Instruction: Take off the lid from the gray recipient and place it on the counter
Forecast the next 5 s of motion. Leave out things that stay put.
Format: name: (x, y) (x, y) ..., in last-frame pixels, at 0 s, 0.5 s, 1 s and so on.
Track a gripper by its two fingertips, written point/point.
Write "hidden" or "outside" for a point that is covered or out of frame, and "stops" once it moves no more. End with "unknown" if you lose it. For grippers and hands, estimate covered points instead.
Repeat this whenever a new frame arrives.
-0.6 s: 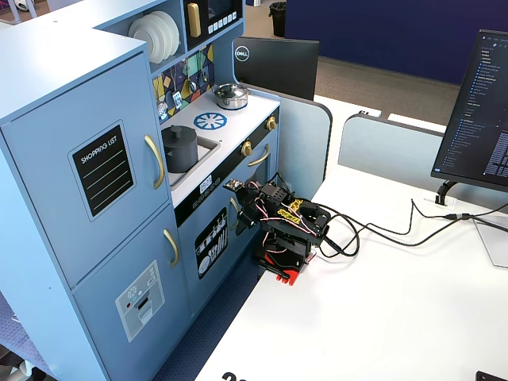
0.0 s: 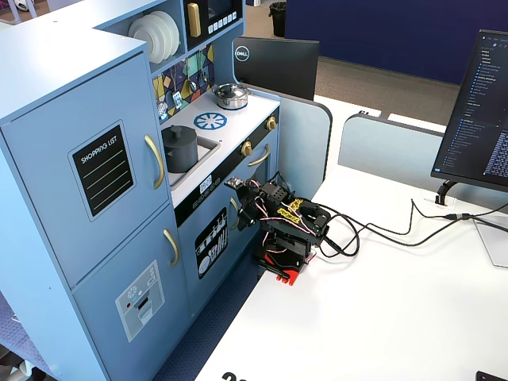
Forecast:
gray pot lid: (179, 136) (179, 136) (179, 136) (179, 136) (179, 136) (179, 136) (184, 127) (193, 113) (217, 112) (224, 119) (224, 128)
black robot gripper: (239, 232)/(240, 229) (218, 185)/(220, 183) (198, 146)/(202, 143) (182, 140)/(191, 134) (173, 138)/(185, 130) (169, 136)/(176, 130) (175, 126)/(179, 122) (187, 112)/(191, 108) (212, 110)/(217, 107) (219, 117)/(224, 114) (219, 125)/(224, 122)

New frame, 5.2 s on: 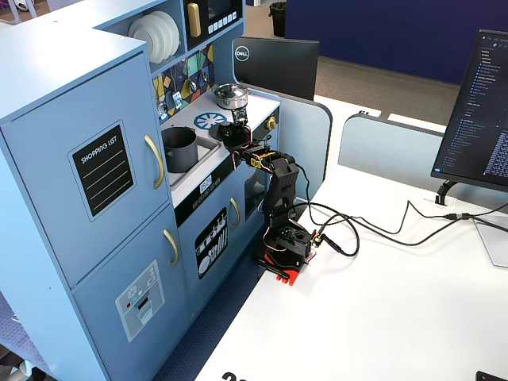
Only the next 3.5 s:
black robot gripper: (219, 128)/(225, 125) (210, 135)/(217, 133) (200, 142)/(209, 140) (209, 169)/(217, 166) (223, 200)/(227, 197) (236, 231)/(238, 229) (238, 237)/(239, 234) (237, 236)/(238, 233)

